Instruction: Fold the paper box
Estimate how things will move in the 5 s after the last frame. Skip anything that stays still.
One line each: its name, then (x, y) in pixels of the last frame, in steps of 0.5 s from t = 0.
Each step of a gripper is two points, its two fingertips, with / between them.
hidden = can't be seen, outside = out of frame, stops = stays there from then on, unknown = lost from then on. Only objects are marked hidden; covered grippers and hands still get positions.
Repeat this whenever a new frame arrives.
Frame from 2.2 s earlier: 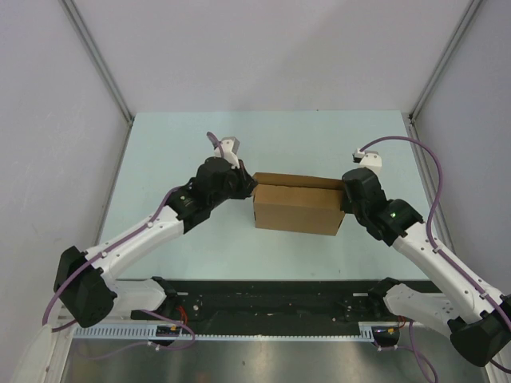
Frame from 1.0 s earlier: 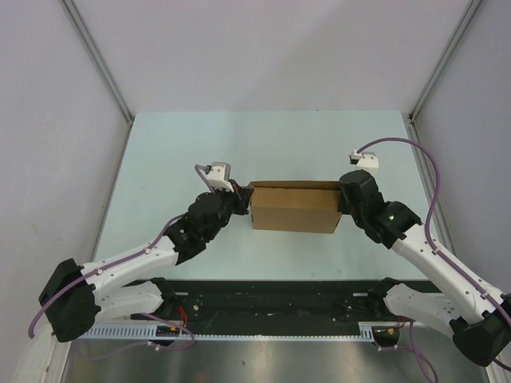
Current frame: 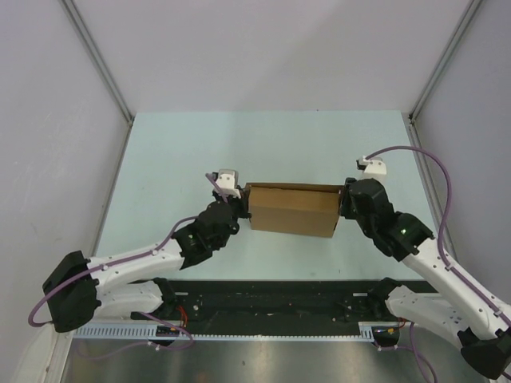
robot's left gripper: (248, 189)/(248, 189) (248, 189)/(248, 189) (249, 189)/(249, 189) (249, 189)/(249, 189) (249, 190)/(249, 190) (234, 194)/(245, 195) (228, 194)/(246, 196) (225, 193)/(242, 196) (231, 192)/(245, 194) (235, 191)/(242, 192) (241, 192)/(241, 192)
robot's right gripper: (342, 197)/(349, 198) (345, 195)/(347, 195) (345, 193)/(345, 193) (344, 200)/(344, 200) (342, 203)/(342, 203) (340, 203)/(340, 203) stops

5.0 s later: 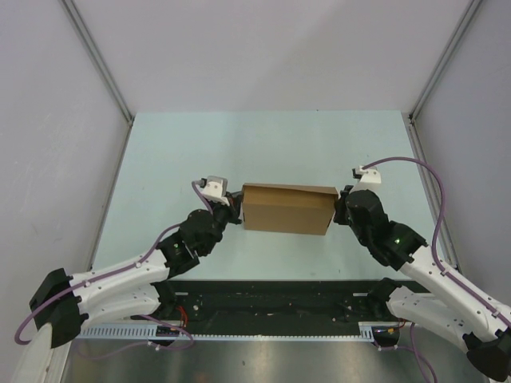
robot's left gripper: (242, 191)/(242, 191) (242, 194)/(242, 194) (242, 196)/(242, 196) (241, 195)/(241, 195) (241, 195)/(241, 195) (241, 195)/(241, 195) (241, 195)/(241, 195) (226, 198)/(242, 199) (211, 197)/(231, 197) (223, 188)/(242, 187) (236, 189)/(251, 187)
robot's right gripper: (336, 203)/(336, 203) (335, 203)/(335, 203) (334, 205)/(342, 206) (339, 202)/(355, 202) (334, 194)/(348, 195) (332, 196)/(339, 197) stops

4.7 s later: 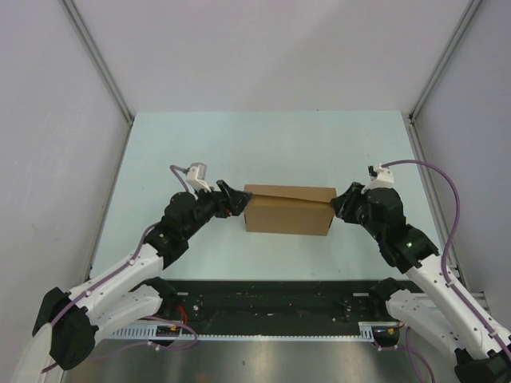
robot's right gripper: (333, 200)/(339, 201) (333, 200)/(339, 201) (333, 201)/(339, 202) (333, 202)/(339, 203) (333, 203)/(339, 204) (332, 212)/(343, 214) (334, 194)/(349, 195) (331, 198)/(345, 203) (325, 209)/(335, 213) stops

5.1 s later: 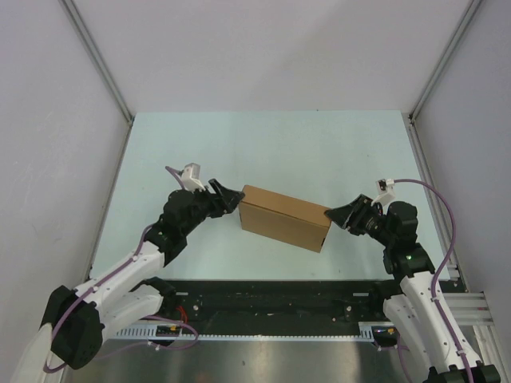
brown cardboard box: (285, 218) (284, 221) (284, 224) (283, 225) stops
robot's left gripper: (229, 196)/(242, 193) (234, 196)/(244, 193) (244, 193)/(250, 191) (231, 197)/(239, 194) (232, 207)/(238, 205) (235, 208)/(238, 207) (237, 208)/(240, 207) (237, 208)/(239, 207) (236, 209)/(239, 208) (235, 218)/(239, 218) (234, 216)/(240, 215)
robot's right gripper: (326, 213)/(332, 215) (326, 213)/(332, 215) (326, 213)/(331, 215) (326, 213)/(331, 215) (326, 213)/(331, 215) (326, 213)/(331, 214) (326, 212)/(331, 214) (327, 212)/(331, 213) (327, 213)/(331, 214) (322, 218)/(327, 219) (313, 217)/(326, 220)

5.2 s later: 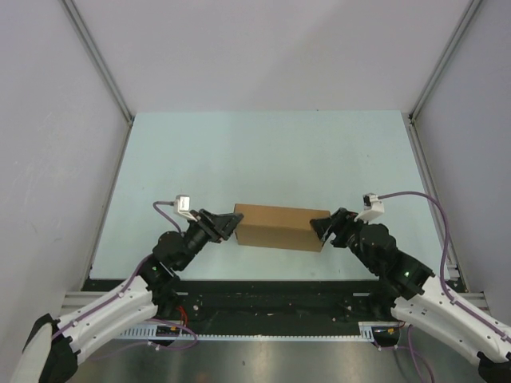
brown cardboard box: (282, 227) (283, 231) (283, 231) (283, 226) (283, 226) (283, 226) (283, 226) (283, 226) (283, 223) (284, 202) (287, 189)
robot's left gripper: (234, 216)/(243, 215) (235, 224)/(246, 223) (234, 224)/(246, 223) (232, 220)/(247, 219) (225, 211)/(240, 210) (221, 202)/(238, 200) (248, 246)/(249, 248) (270, 271)/(271, 272) (282, 248)/(288, 250) (283, 221)/(290, 221) (271, 213)/(281, 213)
robot's right gripper: (311, 221)/(327, 224) (314, 227)/(335, 229) (326, 219)/(340, 216) (323, 224)/(346, 223) (311, 245)/(327, 239) (320, 228)/(343, 228) (322, 215)/(348, 216) (317, 198)/(344, 201) (322, 196)/(349, 199) (319, 197)/(347, 200) (329, 193)/(358, 198)

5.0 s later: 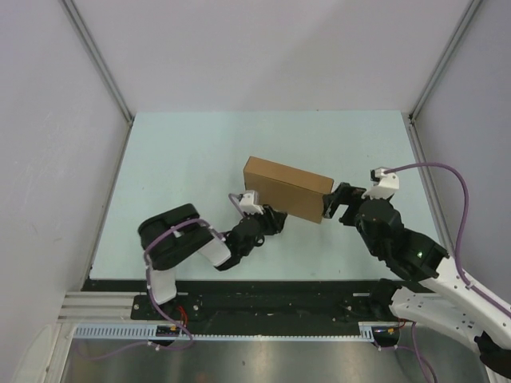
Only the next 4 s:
brown cardboard box: (287, 189) (287, 189) (287, 189) (287, 189) (287, 190) (281, 199) stops
robot's left gripper: (276, 212)/(286, 212) (216, 185)/(234, 178) (228, 154)/(244, 148) (239, 163)/(251, 160) (243, 172)/(253, 170) (237, 192)/(246, 191) (217, 217)/(233, 212) (227, 214)/(243, 207) (240, 209)/(254, 203)
robot's right gripper: (326, 195)/(354, 199) (340, 178)/(363, 190) (326, 178)/(344, 187) (321, 186)/(336, 192) (320, 188)/(331, 192) (314, 209)/(324, 211) (315, 233)/(338, 237) (318, 218)/(341, 227) (303, 206)/(320, 213)

